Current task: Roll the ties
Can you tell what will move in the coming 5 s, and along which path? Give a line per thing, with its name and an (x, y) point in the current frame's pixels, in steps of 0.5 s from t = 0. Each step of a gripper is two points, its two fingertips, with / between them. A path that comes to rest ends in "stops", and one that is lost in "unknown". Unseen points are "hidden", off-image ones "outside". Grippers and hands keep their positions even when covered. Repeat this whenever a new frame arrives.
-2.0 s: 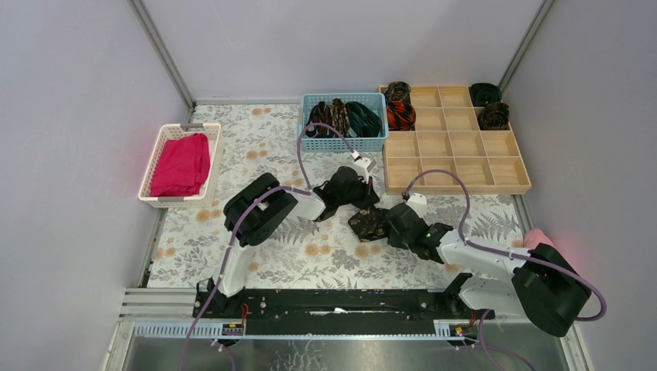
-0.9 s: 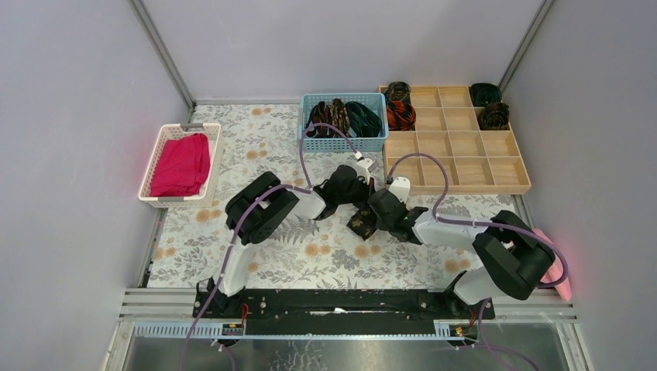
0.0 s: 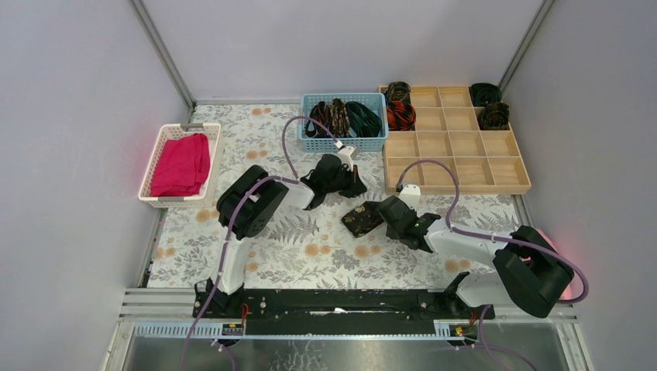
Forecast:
robot's left gripper: (364, 185)/(364, 185) (367, 187)/(367, 187) (372, 192)/(372, 192) (333, 171)/(333, 171) (311, 182)/(311, 182) (310, 185)/(310, 185) (304, 178)/(304, 178) (300, 177)/(300, 177) (298, 177)/(298, 177) (298, 178)/(298, 178) (294, 170)/(294, 170)
robot's right gripper: (392, 227)/(397, 227) (384, 216)/(385, 216) (388, 219)/(389, 219) (376, 222)/(389, 218) (354, 233)/(374, 218) (344, 239)/(362, 219) (349, 226)/(367, 207) (356, 223)/(374, 203) (356, 209)/(378, 196) (351, 212)/(369, 202) (334, 218)/(357, 209)

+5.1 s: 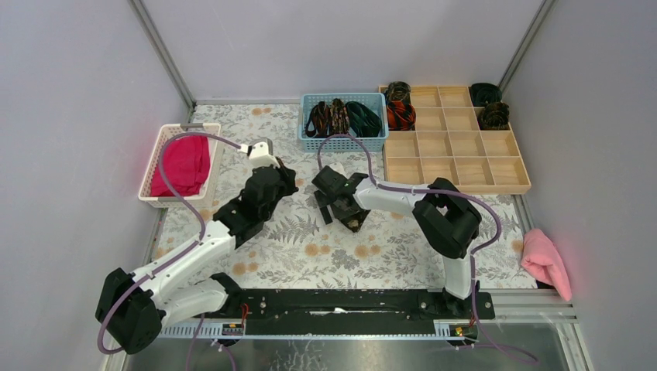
robot's left gripper: (294, 170)/(294, 170) (281, 172)/(281, 172) (307, 185)/(307, 185) (333, 191)/(333, 191) (349, 197)/(349, 197) (361, 196)/(361, 196) (335, 185)/(335, 185) (340, 197)/(340, 197) (339, 199)/(339, 199) (339, 182)/(339, 182) (358, 193)/(358, 193)
robot's right gripper: (332, 219)/(356, 210) (328, 216)/(354, 208) (359, 212)/(368, 210) (377, 242)/(377, 242) (353, 233)/(353, 233) (353, 235)/(353, 235) (351, 244)/(351, 244) (336, 234)/(336, 234) (337, 233)/(337, 233) (360, 245)/(360, 245) (366, 229)/(366, 229)

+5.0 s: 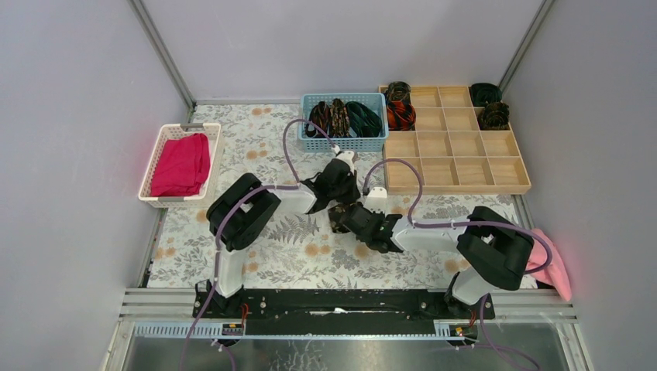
robot's left gripper: (358, 193)/(358, 193) (362, 193)/(362, 193) (341, 169)/(341, 169) (341, 208)/(341, 208) (344, 202)/(344, 202) (345, 219)/(345, 219) (347, 217)/(347, 217) (347, 217)/(347, 217) (347, 218)/(347, 218) (345, 215)/(345, 215) (334, 203)/(334, 203)
robot's right gripper: (366, 229)/(366, 229) (372, 234)/(376, 234) (373, 236)/(392, 239) (372, 222)/(388, 230) (368, 217)/(383, 224) (361, 212)/(375, 219) (356, 213)/(370, 218) (350, 216)/(363, 218) (351, 220)/(359, 221) (352, 221)/(358, 222) (355, 225)/(361, 226)

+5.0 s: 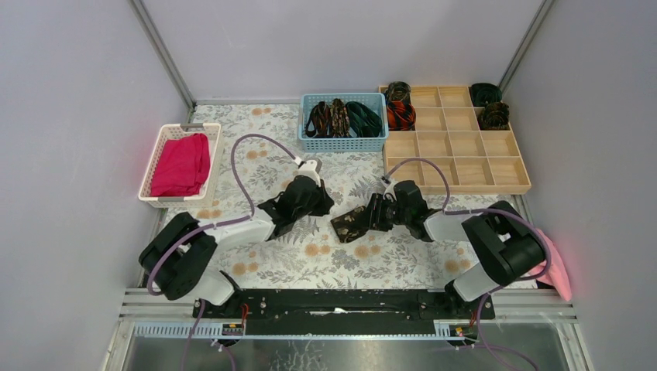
dark gold-patterned rolled tie: (351, 224) (364, 223) (382, 213) (393, 197) (404, 180) (414, 163) (408, 168) stops
robot's left gripper: (334, 200)/(334, 200) (347, 203)/(347, 203) (354, 201)/(354, 201) (356, 201)/(356, 201) (352, 198)/(352, 198) stops
robot's right gripper: (354, 224)/(360, 225) (367, 221)/(375, 222) (384, 211)/(393, 210) (385, 195)/(394, 195) (392, 177)/(401, 178) (415, 158)/(424, 160) (408, 163)/(417, 165) (407, 173)/(415, 175) (405, 178)/(413, 179) (394, 174)/(411, 178) (394, 160)/(415, 165)

